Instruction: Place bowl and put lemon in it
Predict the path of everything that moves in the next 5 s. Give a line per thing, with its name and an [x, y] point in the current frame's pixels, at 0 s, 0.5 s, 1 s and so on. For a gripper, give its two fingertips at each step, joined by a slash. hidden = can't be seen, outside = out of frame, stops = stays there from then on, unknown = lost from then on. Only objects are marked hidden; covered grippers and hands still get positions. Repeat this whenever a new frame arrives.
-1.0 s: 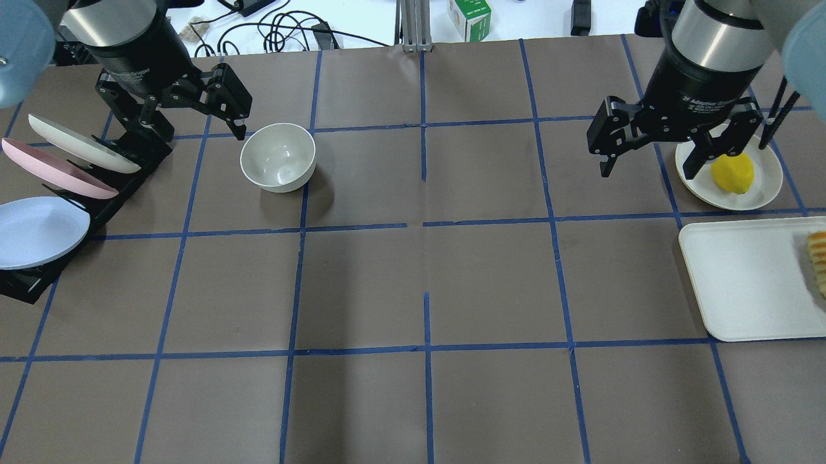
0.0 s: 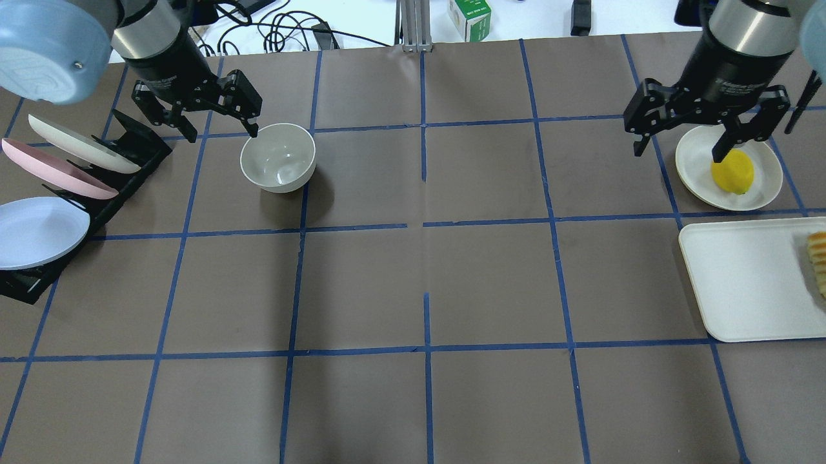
white bowl: [279, 157] [279, 157] [279, 157] [279, 157] [282, 155] [320, 151] [353, 163] [382, 181] [411, 199] [419, 204] [419, 204]
yellow lemon: [732, 171] [732, 171] [732, 171] [732, 171] [732, 171] [742, 163] [689, 158] [616, 154] [543, 151] [471, 164] [429, 184]
robot's left gripper: [197, 138]/[253, 133] [209, 148]/[252, 143] [228, 162]/[267, 159] [242, 170]/[267, 169] [257, 165]/[257, 165] [274, 159]/[274, 159] [374, 186]/[374, 186] [396, 215]/[396, 215] [383, 208]/[386, 208] [336, 178]/[378, 167] [256, 150]/[310, 148]
robot's right gripper: [639, 152]/[711, 157] [704, 129]/[761, 127] [726, 144]/[775, 135] [714, 157]/[759, 148] [706, 168]/[749, 160] [718, 163]/[749, 159] [687, 139]/[722, 139] [598, 127]/[634, 132] [522, 140]/[556, 146] [457, 154]/[489, 162] [414, 178]/[445, 185]

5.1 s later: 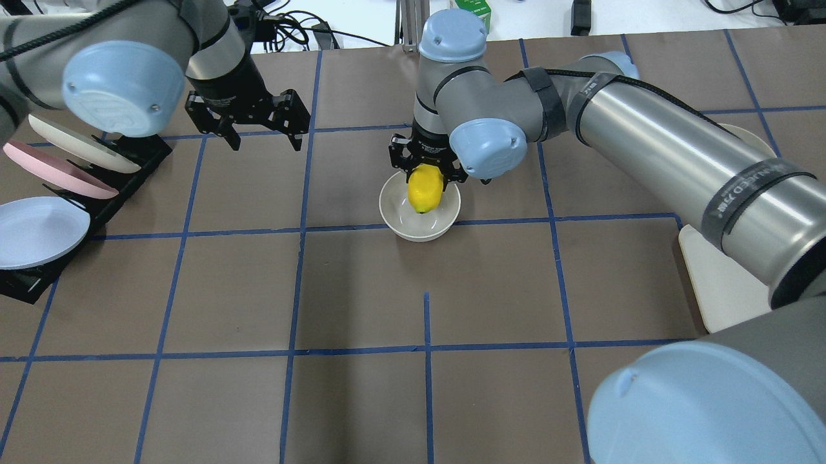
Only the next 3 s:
yellow lemon: [425, 188] [413, 209] [413, 209] [419, 209] stops
robot's left gripper: [242, 146]/[297, 146] [198, 142]/[259, 144] [181, 140]/[245, 141] [172, 140]/[237, 140] stops
robot's right gripper: [412, 182]/[442, 189] [399, 206]/[429, 212] [402, 202]/[432, 207] [403, 195]/[448, 201] [432, 164]/[483, 170] [531, 147]/[594, 152] [584, 154]/[655, 160]

